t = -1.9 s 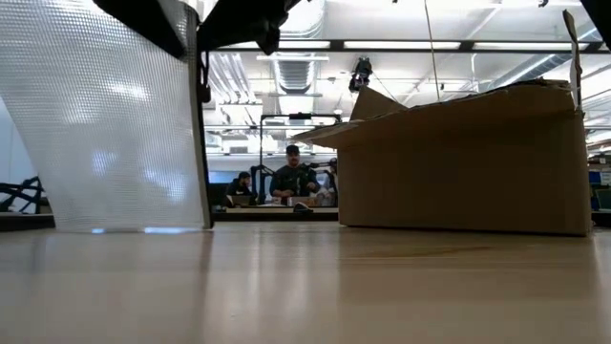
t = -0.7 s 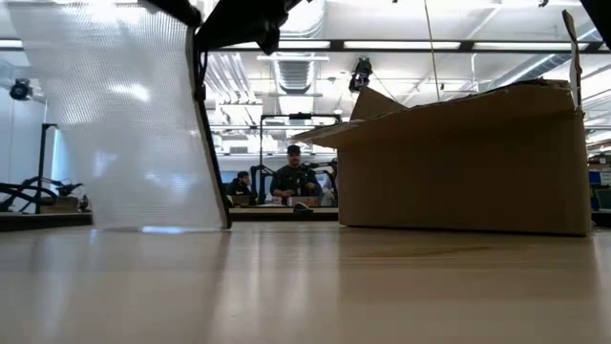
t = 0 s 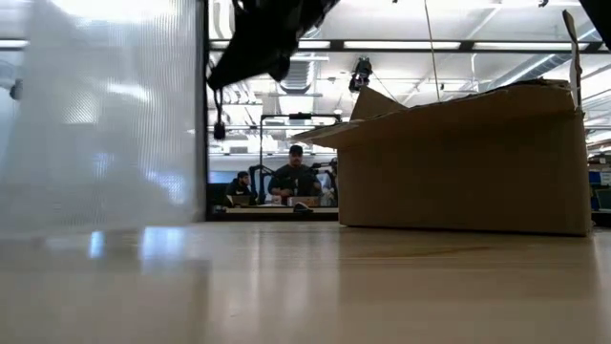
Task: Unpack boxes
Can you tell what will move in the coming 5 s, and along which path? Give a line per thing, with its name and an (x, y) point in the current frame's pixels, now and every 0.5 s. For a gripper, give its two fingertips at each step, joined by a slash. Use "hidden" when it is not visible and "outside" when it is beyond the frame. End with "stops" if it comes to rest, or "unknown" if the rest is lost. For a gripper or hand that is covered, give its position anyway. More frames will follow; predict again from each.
translucent mesh zipper pouch: (105, 101) (107, 76) (105, 84) (104, 90) (104, 96) (97, 100) (95, 105) (99, 106) (94, 103) (94, 97) (91, 91)
robot's right gripper: (212, 84)/(212, 84) (247, 133)/(247, 133) (244, 126)/(244, 126) (204, 24)/(204, 28) (199, 12)/(201, 26) (210, 37)/(212, 46) (207, 29)/(209, 41) (199, 7)/(201, 24) outside/(196, 15) outside/(190, 2) (186, 6)/(186, 7)

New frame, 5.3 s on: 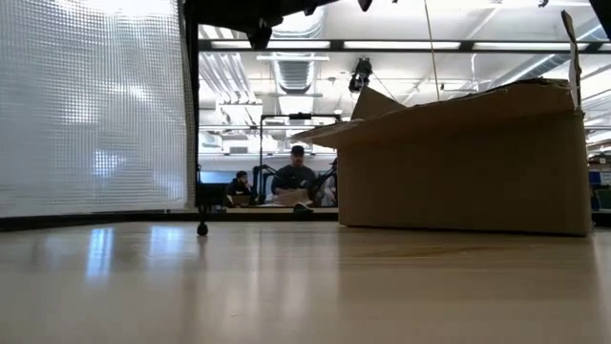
translucent mesh zipper pouch: (88, 92) (90, 93) (93, 93) (104, 89) (116, 82) (153, 90) (185, 110) (212, 116) (241, 80) (240, 89) (238, 88)
robot's left gripper: outside outside outside outside outside outside (200, 9)/(200, 9) outside outside outside outside
robot's right gripper: (185, 13)/(185, 13) (185, 12)/(185, 13) (187, 26)/(189, 31) (180, 30)/(180, 30) (196, 57)/(196, 57) (209, 41)/(209, 41) (236, 79)/(236, 79) (238, 72)/(238, 72) (249, 23)/(249, 23) (258, 27)/(258, 27) (257, 27)/(257, 27)

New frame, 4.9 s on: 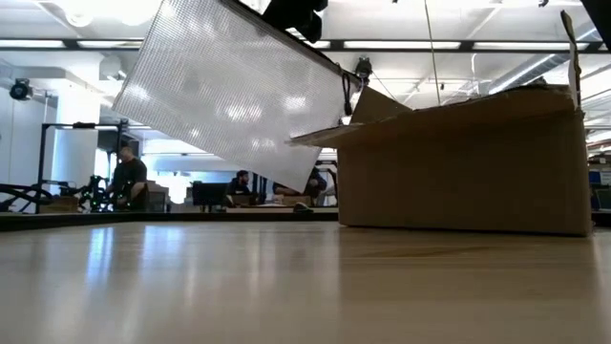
translucent mesh zipper pouch: (239, 88) (234, 87) (239, 85) (240, 78) (236, 72) (220, 78) (209, 77) (206, 76) stops
robot's left gripper: outside (244, 19)/(248, 6) (242, 37)/(244, 33) (242, 34)/(242, 34) (231, 20)/(231, 20) (220, 19)/(220, 19) (211, 15)/(211, 15) (209, 11)/(209, 11) stops
robot's right gripper: (258, 28)/(258, 28) (254, 26)/(254, 26) (253, 25)/(253, 25) (253, 9)/(253, 9) (297, 24)/(300, 33) outside/(317, 4) outside (407, 106)/(414, 112) (389, 139)/(401, 144) (359, 108)/(370, 116) (345, 149)/(356, 153)

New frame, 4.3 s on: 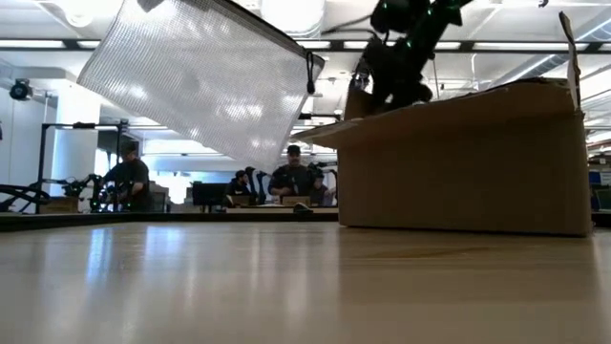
robot's right gripper: (368, 113)/(380, 121) (351, 141)/(362, 146) (344, 161)/(355, 167) (376, 136)/(383, 142) (382, 154)/(390, 159) (384, 156)/(393, 161) (406, 134)/(416, 141) (398, 160)/(411, 169) (368, 168)/(380, 176) (399, 188)/(411, 193) (426, 156)/(434, 162)

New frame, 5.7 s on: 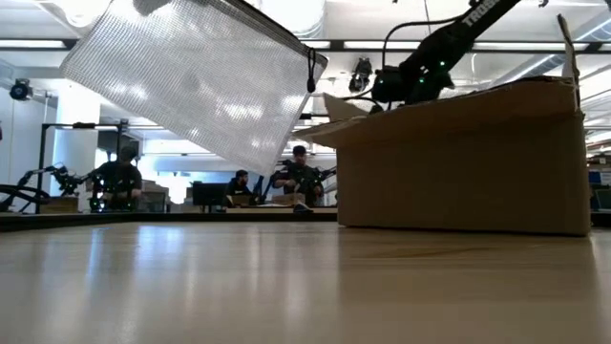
translucent mesh zipper pouch: (200, 75) (199, 75) (199, 76) (199, 76) (199, 76) (201, 79) (204, 82) (212, 81) stops
open cardboard box: (462, 161) (463, 155) (474, 158) (478, 160) stops
robot's left gripper: (208, 5)/(208, 5) (207, 5)/(207, 5) (207, 6)/(207, 6) (207, 6)/(207, 6) (207, 5)/(207, 5) (207, 5)/(207, 5) (210, 8)/(210, 8) (228, 1)/(228, 1) outside outside outside
robot's right gripper: (383, 177)/(391, 181) (394, 203)/(401, 203) (444, 169)/(450, 175) (451, 149)/(455, 156) (494, 160)/(487, 169) (488, 163)/(475, 167) (481, 112)/(469, 122) (528, 126)/(501, 134) (497, 179)/(473, 177) (490, 195)/(469, 194) (515, 200)/(492, 202)

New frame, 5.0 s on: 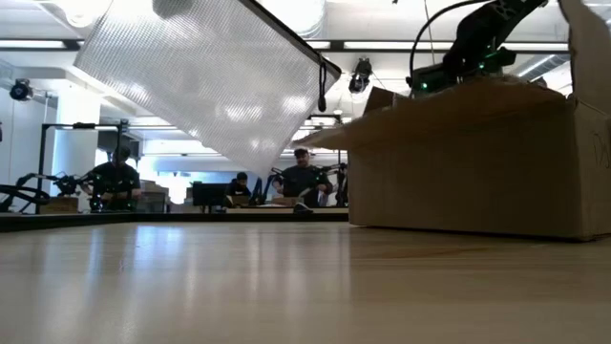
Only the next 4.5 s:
translucent mesh zipper pouch: (212, 76) (212, 75) (211, 74) (209, 72) (211, 71) (214, 70) (231, 61) (250, 45) (258, 23) (255, 18)
robot's right gripper: (518, 200)/(494, 203) (538, 200)/(503, 206) (539, 219)/(507, 221) (507, 193)/(491, 197) (440, 97)/(436, 119) outside outside outside outside outside

